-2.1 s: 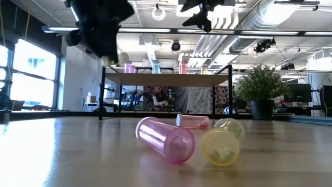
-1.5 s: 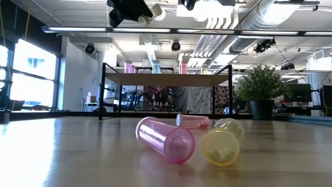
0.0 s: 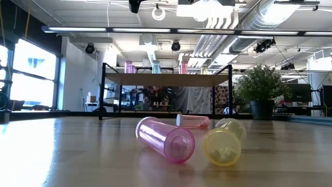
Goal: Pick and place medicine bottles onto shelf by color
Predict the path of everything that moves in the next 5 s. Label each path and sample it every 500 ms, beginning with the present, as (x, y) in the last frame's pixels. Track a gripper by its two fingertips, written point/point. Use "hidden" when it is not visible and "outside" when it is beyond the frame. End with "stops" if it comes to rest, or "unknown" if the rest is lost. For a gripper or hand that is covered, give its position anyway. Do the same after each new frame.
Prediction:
yellow medicine bottle: hidden hidden hidden hidden hidden hidden (209, 52) (208, 59) (208, 67) stops
robot's left gripper: outside outside outside outside outside outside outside (165, 1)/outside stops
robot's right gripper: outside outside outside outside outside outside (211, 39)/(212, 42) (201, 57)/(202, 58) (204, 64)/(206, 65) stops

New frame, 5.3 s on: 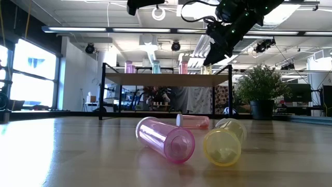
robot's left gripper: (165, 1)/outside (165, 1)/outside (165, 1)/outside (162, 10)/outside (142, 33)/(149, 20) (116, 44)/(120, 32) (104, 44)/(105, 31) (103, 43)/(105, 30) (102, 45)/(102, 34) stops
robot's right gripper: (204, 66)/(205, 67) (204, 66)/(206, 67) (204, 66)/(206, 67) (202, 56)/(204, 57) (205, 41)/(208, 44) (211, 28)/(216, 36) (224, 20)/(227, 30) (218, 51)/(215, 57) (194, 67)/(190, 71) (173, 84)/(168, 89) (177, 112)/(173, 114)

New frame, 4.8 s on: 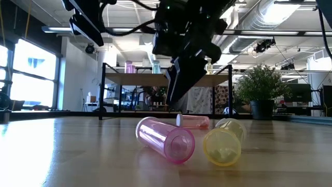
red medicine bottle: (193, 122) (193, 122) (194, 122) (190, 104) (181, 54) (179, 23) (186, 30) (194, 37) (197, 45) (197, 51) (195, 56)
robot's left gripper: (102, 45)/(103, 33) (103, 45)/(104, 34) (103, 45)/(105, 34) (104, 44)/(105, 34) (114, 30)/(117, 21) (114, 26)/(116, 20) (113, 26)/(114, 22) (114, 27)/(114, 22) (114, 26)/(115, 23) (116, 24)/(118, 22) (117, 24)/(118, 21)
robot's right gripper: (174, 101)/(169, 104) (183, 120)/(178, 121) (186, 125)/(181, 126) (182, 115)/(180, 117) (168, 44)/(168, 49) (170, 19)/(174, 22) (195, 34)/(201, 35) (195, 30)/(202, 31) (191, 43)/(198, 44) (194, 46)/(200, 47) (193, 52)/(200, 53)

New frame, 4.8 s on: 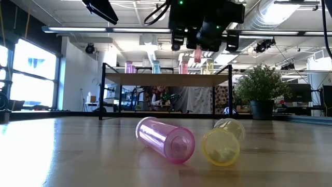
red medicine bottle: (198, 53) (190, 60) (177, 32) hidden hidden hidden hidden hidden hidden hidden (163, 4)
robot's left gripper: (116, 24)/(118, 22) (118, 22)/(120, 20) (121, 20)/(121, 15) (131, 2)/outside outside outside outside outside outside outside (167, 9)/(167, 3)
robot's right gripper: (194, 48)/(201, 49) (185, 55)/(192, 56) (173, 29)/(179, 31) outside/(163, 2) outside outside outside outside outside outside outside

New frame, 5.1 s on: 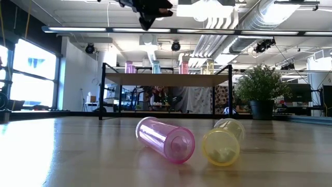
red medicine bottle: (163, 4) (171, 13) (177, 20) (178, 20) (178, 19) (182, 24) (191, 25) (196, 25) (190, 43) (187, 54) (186, 54)
robot's left gripper: (172, 13)/(172, 7) (184, 31)/(185, 27) (184, 33)/(185, 29) (184, 33)/(185, 29) (184, 33)/(185, 29) (183, 36)/(185, 28) (173, 37)/(176, 26) (164, 23)/(167, 14) (158, 15)/(161, 9) stops
robot's right gripper: outside outside/(191, 1) (181, 3)/(179, 15) (177, 9)/(175, 18) (176, 12)/(175, 17) (178, 14)/(177, 20) (187, 19)/(187, 23) (198, 11)/(198, 15) (186, 38)/(188, 40) (184, 52)/(185, 54) (183, 45)/(184, 46)

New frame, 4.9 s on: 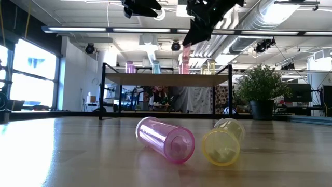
red medicine bottle: (186, 52) (186, 59) (186, 65) stops
robot's left gripper: (157, 16)/(161, 10) (157, 17)/(161, 11) (156, 18)/(160, 12) (156, 18)/(160, 12) (156, 18)/(160, 12) (156, 19)/(160, 13) (133, 40)/(141, 30) (99, 34)/(114, 21) (40, 32)/(68, 17) outside outside
robot's right gripper: (183, 46)/(184, 48) (184, 55)/(185, 56) (182, 59)/(183, 61) (184, 61)/(185, 62) (184, 61)/(186, 62) (182, 53)/(184, 54) (177, 29)/(180, 32) (177, 23)/(180, 28) (176, 17)/(178, 23) stops

